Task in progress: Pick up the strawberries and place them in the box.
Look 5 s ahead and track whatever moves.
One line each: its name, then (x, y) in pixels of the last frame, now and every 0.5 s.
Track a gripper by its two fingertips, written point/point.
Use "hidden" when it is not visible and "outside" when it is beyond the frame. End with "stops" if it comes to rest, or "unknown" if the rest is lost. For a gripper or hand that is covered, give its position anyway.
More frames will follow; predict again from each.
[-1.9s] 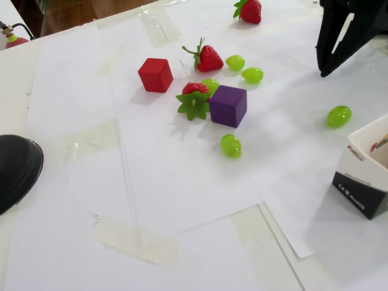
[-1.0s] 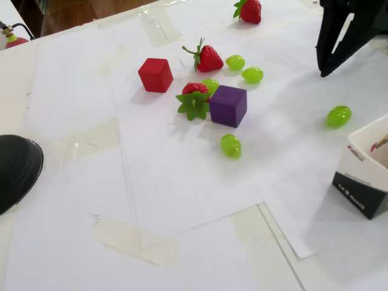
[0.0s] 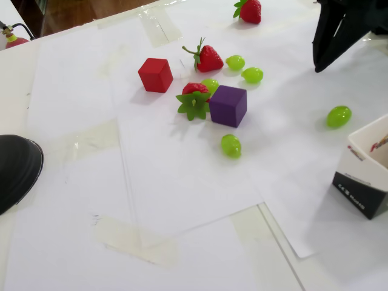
red strawberry: (249, 11) (249, 11) (249, 11) (249, 11) (249, 11) (249, 11) (248, 11) (248, 12) (247, 12) (251, 10) (277, 6)
black robot gripper: (315, 67)/(317, 72) outside outside outside (249, 0)/(246, 1) (250, 0)/(248, 8) (250, 1)/(245, 18) (252, 2)/(244, 24) (255, 7)/(245, 25) (257, 8)/(251, 23) (281, 5)/(286, 15)

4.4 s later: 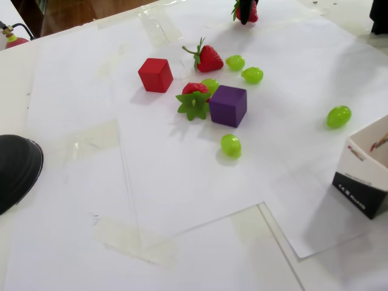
red strawberry: (246, 10) (272, 7) (297, 4) (323, 1) (375, 40) hidden hidden (383, 141) stops
black robot gripper: (252, 9)/(244, 24) (276, 6)/(279, 17) (300, 3)/(314, 9) (324, 0)/(349, 1) (363, 40)/(384, 54) outside outside (356, 105)/(387, 133) (317, 56)/(387, 79) (252, 25)/(288, 52) (198, 6)/(206, 36)

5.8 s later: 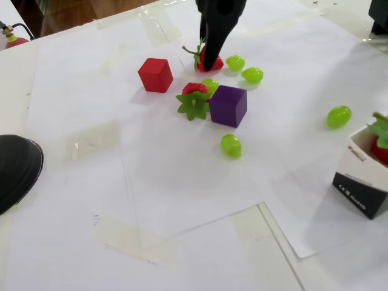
red strawberry: (207, 58) (206, 59) (206, 59) (204, 60) (207, 60) hidden hidden (327, 0) hidden (387, 122) hidden
black robot gripper: (202, 42)/(207, 70) (201, 52)/(203, 81) (204, 54)/(206, 82) (201, 54)/(202, 80) (204, 57)/(208, 78) outside outside (324, 0)/(347, 1) (387, 58)/(387, 76) (380, 131)/(387, 149) (369, 127)/(387, 150)

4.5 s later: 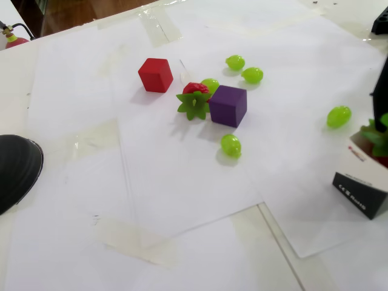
red strawberry: (195, 99) (195, 99) (195, 99) (195, 99) (195, 99) (195, 99) (195, 99) (198, 97) (202, 96) (207, 96) (210, 95)
purple cube: (228, 106) (228, 106) (228, 106) (228, 106) (228, 106) (228, 106) (228, 106) (231, 106) (238, 104) (239, 104) (242, 102)
black robot gripper: (380, 131)/(387, 149) (369, 127)/(387, 150) (358, 122)/(387, 152) (329, 89)/(387, 118) (288, 60)/(363, 89) (203, 48)/(235, 76) (179, 71)/(195, 99) (183, 91)/(194, 118) (188, 95)/(198, 120) (189, 101)/(197, 117) (192, 101)/(202, 118)

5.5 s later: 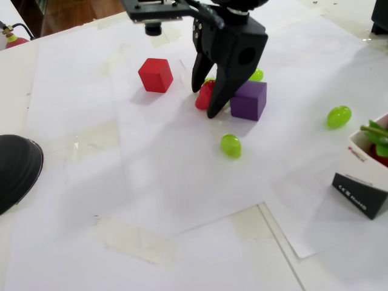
red strawberry: (212, 95) (260, 81) (276, 80) (275, 78) (275, 78) (274, 78) (280, 78) (290, 78) (288, 76) (289, 56) (293, 17)
purple cube: (249, 100) (299, 102) (326, 102) stops
green grape: (210, 84) (147, 44) (95, 21) hidden hidden hidden hidden hidden hidden hidden hidden
green grape: (253, 75) (294, 71) (348, 77) (368, 96) (370, 98) stops
green grape: (339, 116) (357, 115) (378, 112) (380, 110) stops
black robot gripper: (195, 92)/(210, 118) (199, 98)/(210, 114) (213, 77)/(231, 100) (255, 44)/(277, 68) (266, 59)/(285, 85) (264, 70)/(282, 99) (269, 74)/(286, 100) (275, 78)/(290, 97) (281, 72)/(295, 93) (278, 53)/(300, 73) (274, 16)/(310, 34)

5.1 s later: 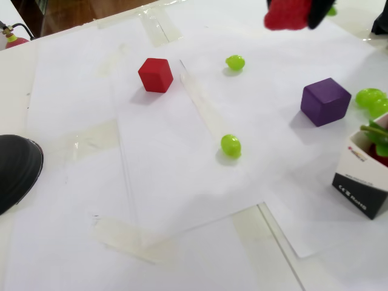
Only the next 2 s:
red strawberry: (294, 12) (345, 80) (386, 139) (386, 146) (381, 113)
white and black cardboard box: (367, 167) (368, 166) (368, 168) (368, 167) (369, 141)
black robot gripper: (274, 11)/(312, 28) (326, 80)/(354, 99) (368, 140)/(387, 159) (369, 149)/(387, 167) (374, 93)/(387, 118)

